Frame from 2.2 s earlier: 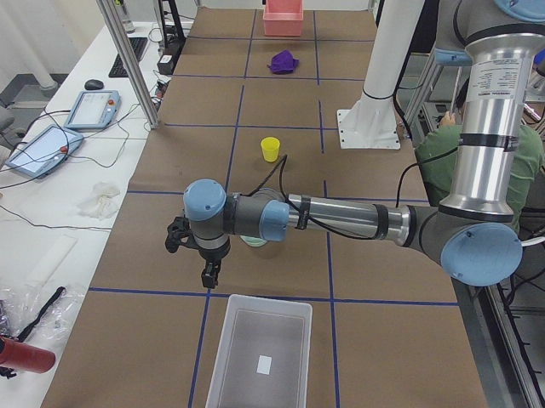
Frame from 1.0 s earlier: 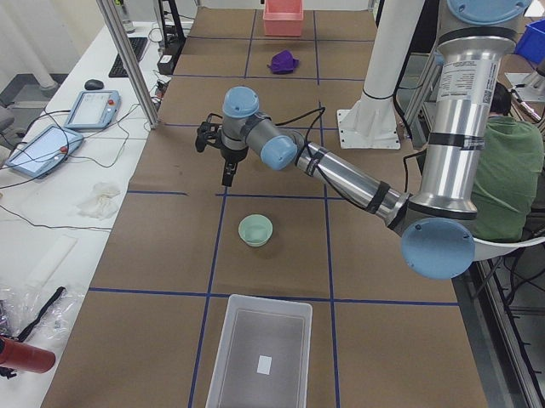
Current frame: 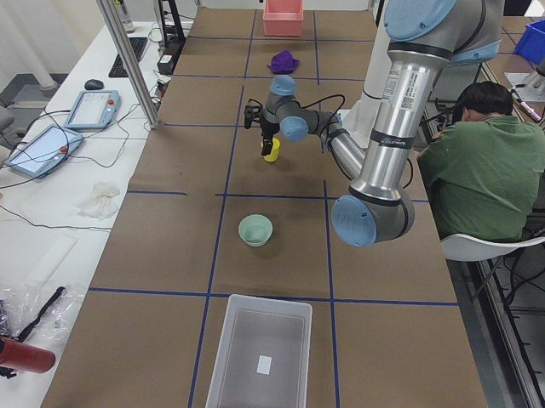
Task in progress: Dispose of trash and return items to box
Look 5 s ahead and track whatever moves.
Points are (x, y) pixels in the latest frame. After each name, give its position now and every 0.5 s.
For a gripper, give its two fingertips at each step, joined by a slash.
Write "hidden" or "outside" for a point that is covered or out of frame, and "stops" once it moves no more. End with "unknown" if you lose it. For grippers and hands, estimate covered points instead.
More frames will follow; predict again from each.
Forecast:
yellow cup: (270, 149) (270, 149) (270, 146) (269, 142) (264, 132) (258, 119) (241, 123) (221, 128) (209, 157) (198, 190) (218, 235)
purple cloth: (283, 62) (283, 62) (283, 62) (283, 62) hidden hidden hidden hidden hidden (283, 60) (278, 48)
robot's left gripper: (263, 155)/(264, 138) (269, 161)/(269, 145) (271, 162)/(272, 149) (271, 152)/(271, 151) (260, 136)/(260, 135) (258, 125)/(258, 124) (239, 121)/(239, 121) (217, 130)/(217, 129) (194, 158)/(195, 158) (191, 207)/(191, 206) (217, 283)/(217, 282)
robot's right gripper: (262, 4)/outside (262, 4)/outside (262, 4)/outside (262, 4)/outside (263, 7)/(264, 2) (266, 26)/(268, 19) (274, 47)/(275, 41) (280, 59)/(281, 52) (284, 62)/(284, 58) (283, 50)/(283, 49) (279, 34)/(279, 34)

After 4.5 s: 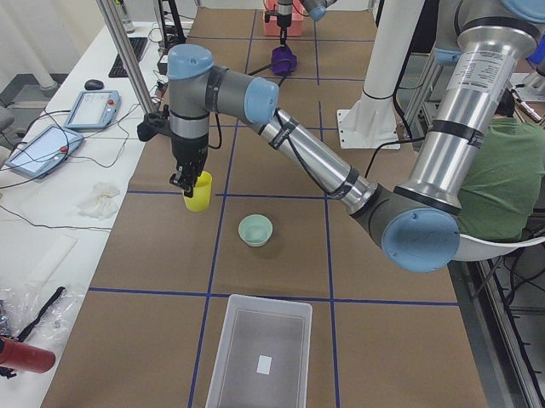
yellow cup: (198, 191) (219, 237) (240, 283) (262, 328) stops
purple cloth: (283, 60) (278, 47) (273, 33) (267, 20) (265, 13) (264, 7) (263, 5) (263, 4) (267, 3) (272, 1) (276, 6)
robot's left gripper: (191, 211)/(192, 211) (219, 287)/(219, 286) (254, 322)/(254, 321) (259, 339)/(259, 338) (261, 333)/(261, 332) (260, 335)/(261, 330) (259, 334)/(268, 304) (265, 334)/(277, 304) (230, 316)/(244, 282) (208, 253)/(219, 225) (227, 236)/(234, 210)
robot's right gripper: (283, 49)/(283, 48) (278, 33)/(279, 33) (272, 17)/(272, 17) (269, 7)/(269, 7) outside outside outside outside outside outside outside

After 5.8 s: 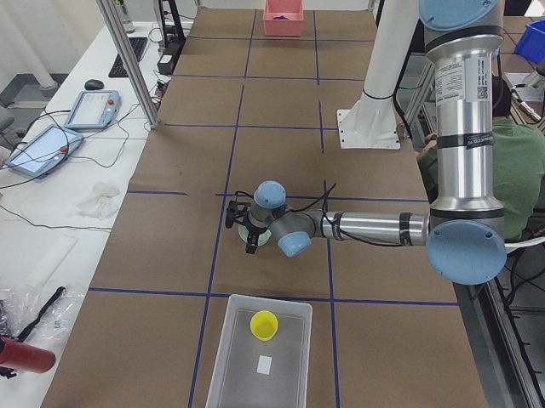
pale green bowl: (255, 230) (255, 230) (255, 230) hidden hidden hidden hidden (246, 240) (250, 288) (254, 335) (258, 377)
robot's left gripper: (248, 249)/(252, 226) (253, 256)/(256, 237) (254, 248)/(255, 246) (261, 232)/(262, 232) (264, 220)/(264, 220) (260, 223)/(260, 222) (250, 226)/(251, 225) (238, 256)/(238, 255) (240, 341)/(240, 340) (254, 393)/(254, 392) outside
robot's right gripper: outside outside outside outside (267, 5)/outside (267, 11)/(265, 4) stops

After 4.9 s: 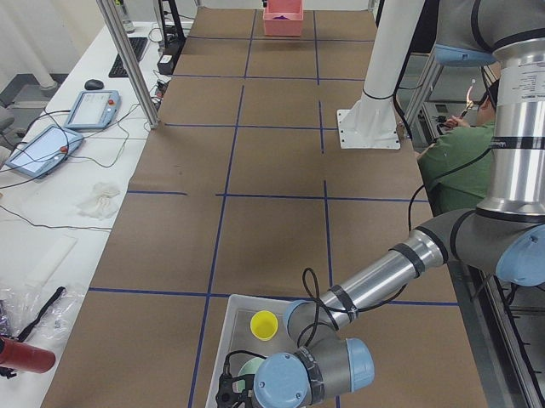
pale green bowl: (258, 377) (262, 382) (265, 388) (269, 394) stops
robot's left gripper: outside outside/(262, 395) (226, 398)/(234, 354) (195, 334)/(213, 299) (210, 293)/(226, 264) (225, 308)/(237, 277) (227, 309)/(238, 278) (227, 309)/(238, 278) (227, 309)/(238, 278) (227, 308)/(234, 276) (227, 307)/(233, 275)

